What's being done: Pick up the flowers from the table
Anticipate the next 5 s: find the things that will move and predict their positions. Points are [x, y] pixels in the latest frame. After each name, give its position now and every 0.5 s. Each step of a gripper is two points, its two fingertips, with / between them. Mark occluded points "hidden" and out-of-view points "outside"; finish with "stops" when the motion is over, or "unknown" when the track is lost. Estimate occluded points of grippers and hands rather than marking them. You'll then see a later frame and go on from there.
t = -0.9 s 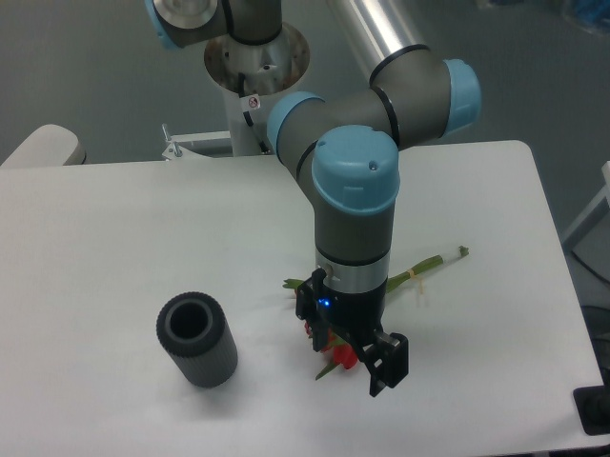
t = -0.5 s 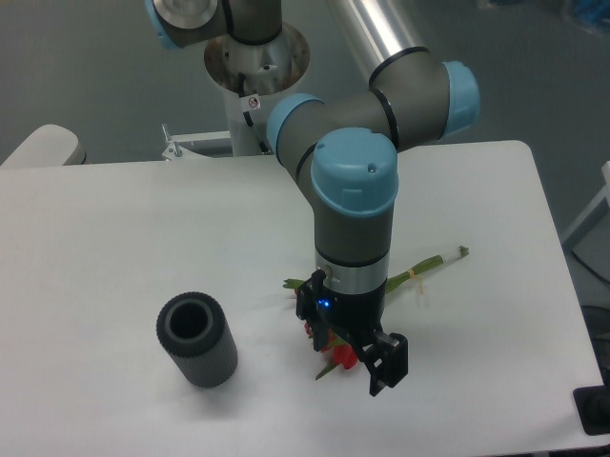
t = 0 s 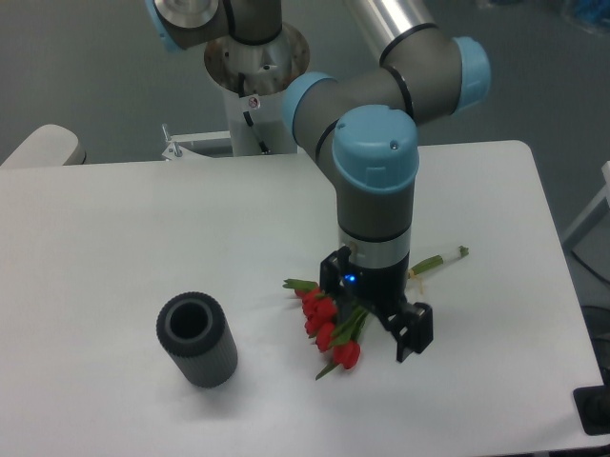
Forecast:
gripper: [404, 353]/[350, 318] [407, 320]/[358, 288] [397, 317]/[356, 281] [399, 310]/[362, 273] [390, 310]/[354, 276] [380, 309]/[344, 278] [377, 314]/[341, 283] [373, 317]/[337, 286] [363, 313]/[351, 301] [367, 315]/[355, 304] [371, 325]/[358, 312]

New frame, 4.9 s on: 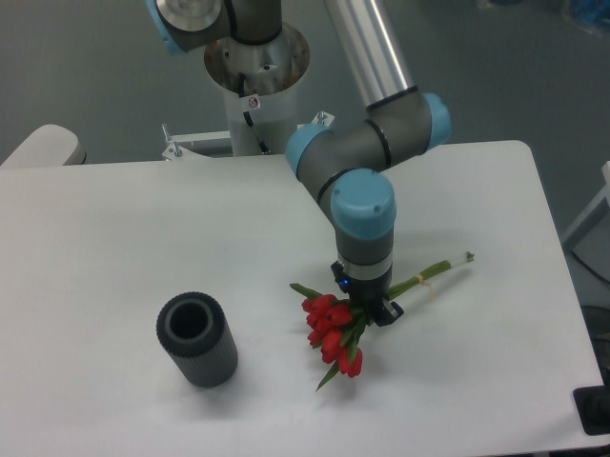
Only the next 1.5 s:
bouquet of red tulips: [358, 316] [337, 335] [322, 345] [340, 340]
gripper: [375, 320]/[362, 309] [352, 349]/[338, 336] [339, 359]/[320, 346] [349, 356]/[326, 343]

